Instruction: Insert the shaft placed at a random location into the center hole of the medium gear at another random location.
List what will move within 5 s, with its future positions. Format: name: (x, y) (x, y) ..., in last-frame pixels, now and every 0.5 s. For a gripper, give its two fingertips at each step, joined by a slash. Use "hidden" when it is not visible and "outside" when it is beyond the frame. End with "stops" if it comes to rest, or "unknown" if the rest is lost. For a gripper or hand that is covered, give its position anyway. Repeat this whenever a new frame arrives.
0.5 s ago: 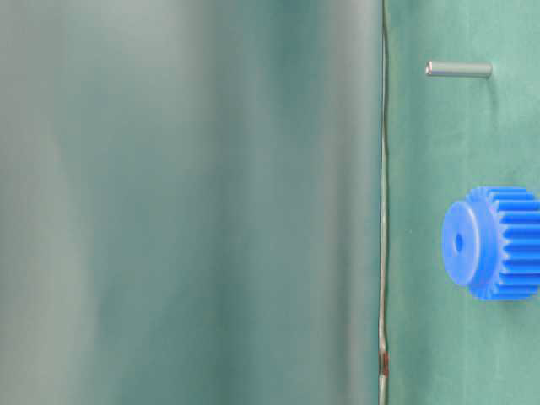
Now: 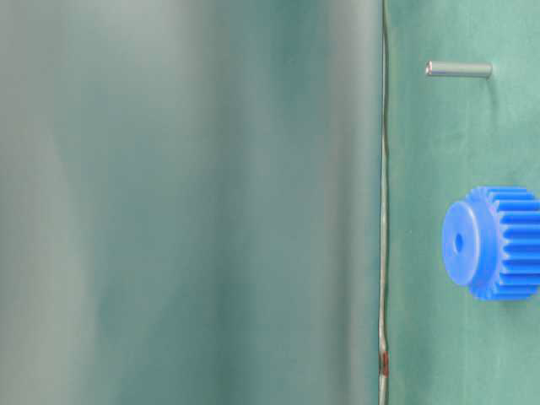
silver metal shaft: (459, 69) (459, 69) (459, 69) (451, 71) (439, 75) (427, 79) (411, 136) (394, 194) (389, 235) (417, 241) (444, 242)
black gripper: outside outside (434, 81)/(410, 73) (426, 82)/(407, 75) (413, 83)/(402, 78) (401, 85)/(397, 81) (382, 143)/(379, 139) (364, 200)/(362, 196) (357, 243)/(355, 237) (384, 248)/(382, 242) (412, 250)/(410, 244)

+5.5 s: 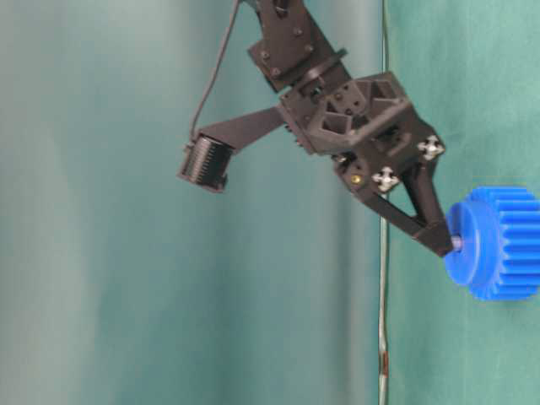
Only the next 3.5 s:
black gripper: (447, 252)/(445, 246) (456, 256)/(452, 249) (456, 256)/(451, 248) (395, 268)/(382, 254) (219, 231)/(221, 214) (193, 117)/(183, 113) (191, 49)/(189, 46) (192, 50)/(190, 46)

